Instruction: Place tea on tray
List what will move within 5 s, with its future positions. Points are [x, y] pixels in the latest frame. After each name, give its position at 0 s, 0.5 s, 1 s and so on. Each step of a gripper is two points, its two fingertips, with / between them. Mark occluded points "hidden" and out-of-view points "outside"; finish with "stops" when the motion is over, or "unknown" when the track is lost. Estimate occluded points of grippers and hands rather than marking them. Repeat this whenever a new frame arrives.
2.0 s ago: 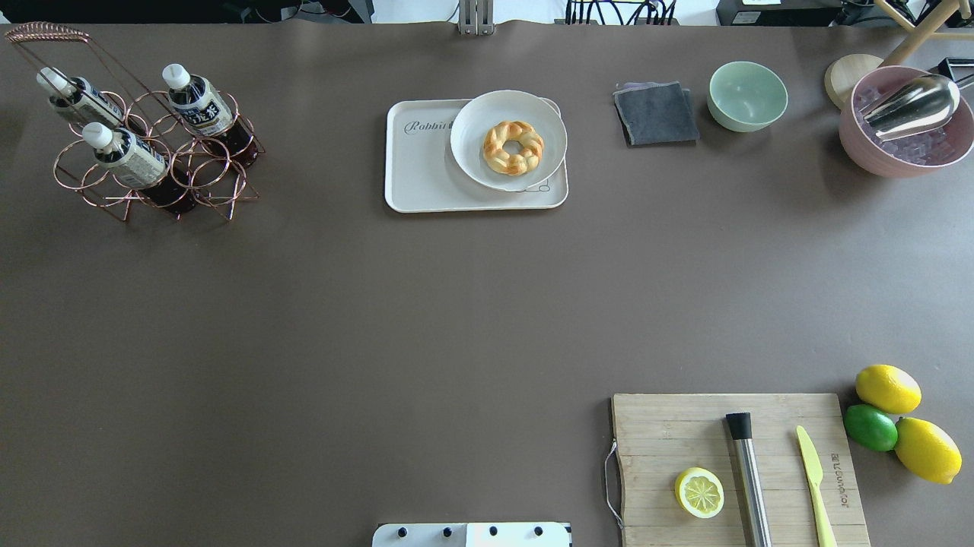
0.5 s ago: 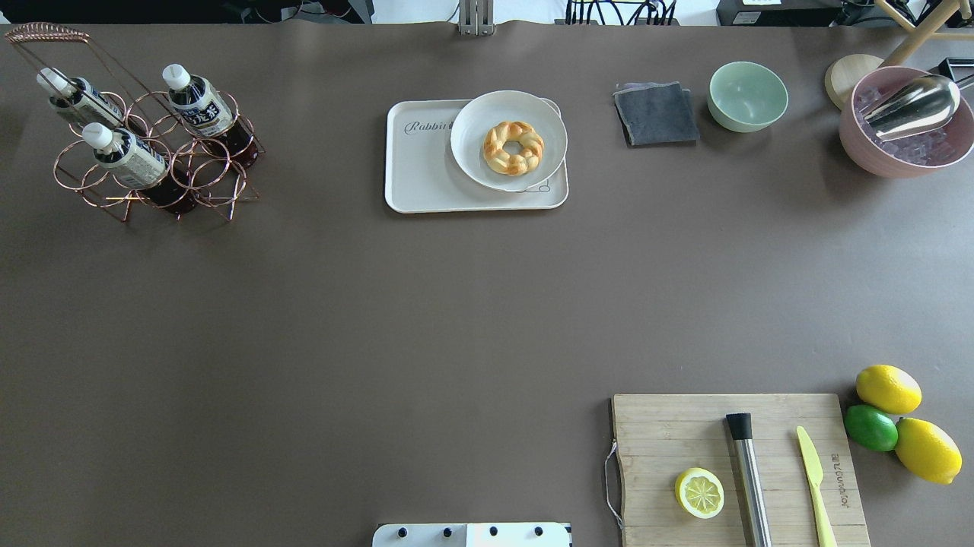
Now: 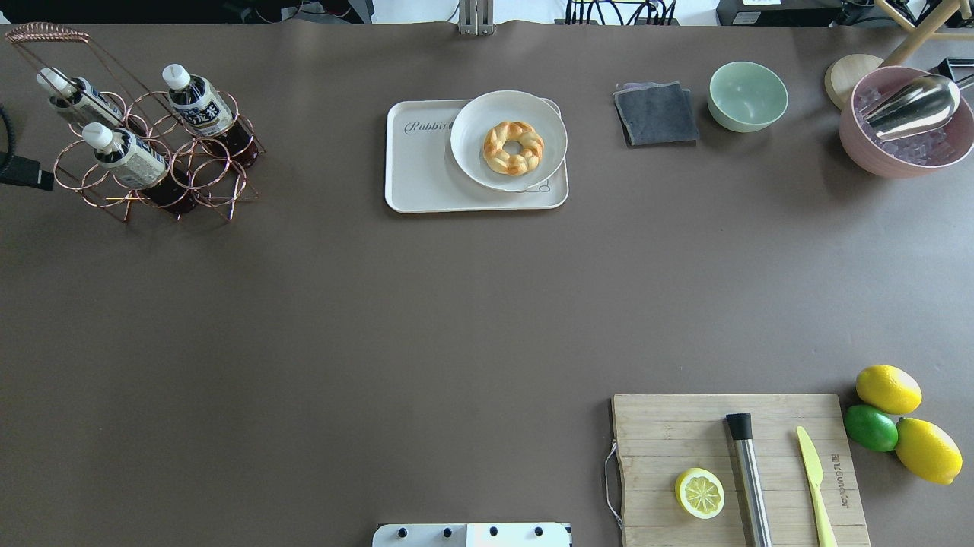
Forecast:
tea bottle with white cap: [143, 170] [143, 170] [143, 170] [143, 170] [142, 169] [139, 164] [115, 142] [193, 180] [291, 229] [389, 278] [449, 298]
robot's left gripper: outside/[50, 180] [60, 146]/[122, 151] [81, 140]/[139, 150] [75, 140]/[129, 150] [75, 139]/[121, 146] [83, 133]/[107, 136] [54, 109]/[78, 112] outside [111, 160]/[142, 158] [341, 239]/[370, 238] [439, 283]/[465, 282]

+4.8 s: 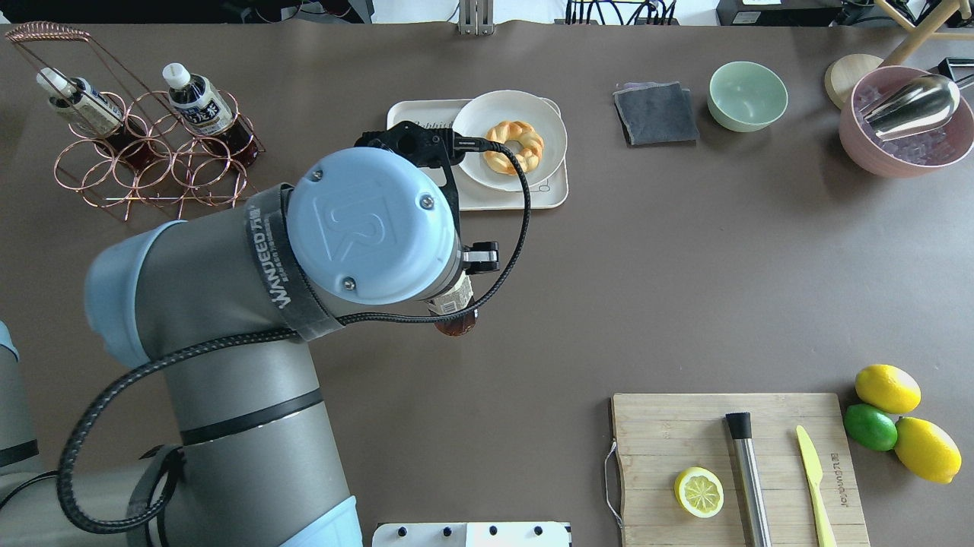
tea bottle with white cap: [449, 298] hidden hidden hidden [473, 349] [473, 349] [473, 349] [473, 349] [473, 349] [473, 349] [465, 339]
robot's left gripper: [420, 266]/[448, 265] [449, 309]/[475, 308] [451, 325]/[478, 324] [423, 320]/[497, 317] [332, 260]/[408, 262] [217, 208]/[291, 213] [125, 187]/[190, 197] [106, 186]/[169, 198] [104, 188]/[166, 199] [96, 198]/[156, 210] [96, 200]/[155, 211]
robot's right gripper: outside outside outside outside [866, 175]/[926, 169] [668, 202]/[737, 210] [530, 258]/[607, 268] [475, 309]/[547, 313] [444, 332]/[512, 335] [440, 328]/[499, 330] [452, 327]/[478, 328]

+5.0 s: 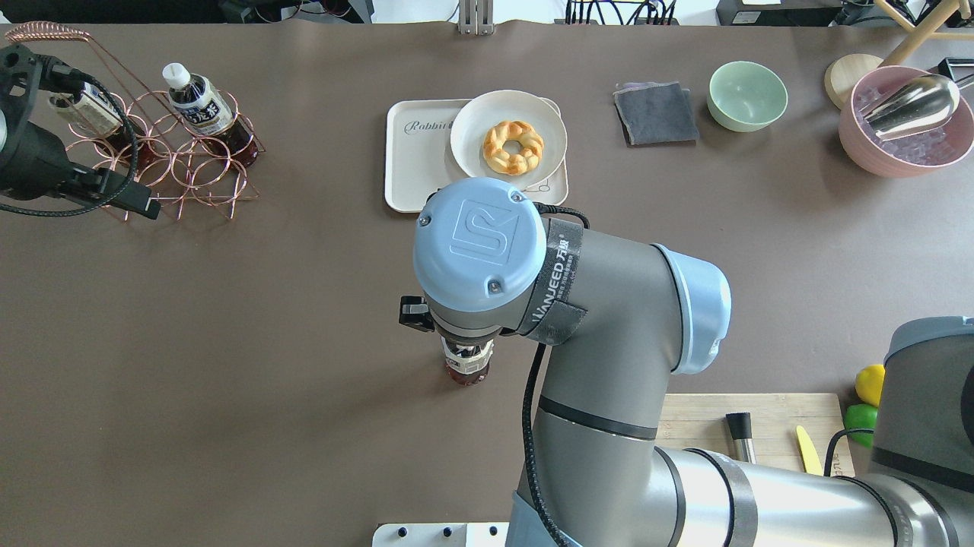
tea bottle with white cap: [467, 346] [448, 268] hidden hidden hidden hidden [417, 125] stops
robot's left gripper: [96, 200]/[156, 211] [69, 202]/[129, 211] outside/[16, 259] outside outside outside outside outside outside outside outside
robot's right gripper: [452, 328]/[479, 329] [447, 268]/[474, 271] [406, 143]/[430, 147] [395, 102]/[418, 106] [399, 89]/[421, 93] [384, 81]/[424, 89] [430, 85]/[495, 97] [682, 94]/[752, 90] outside outside outside

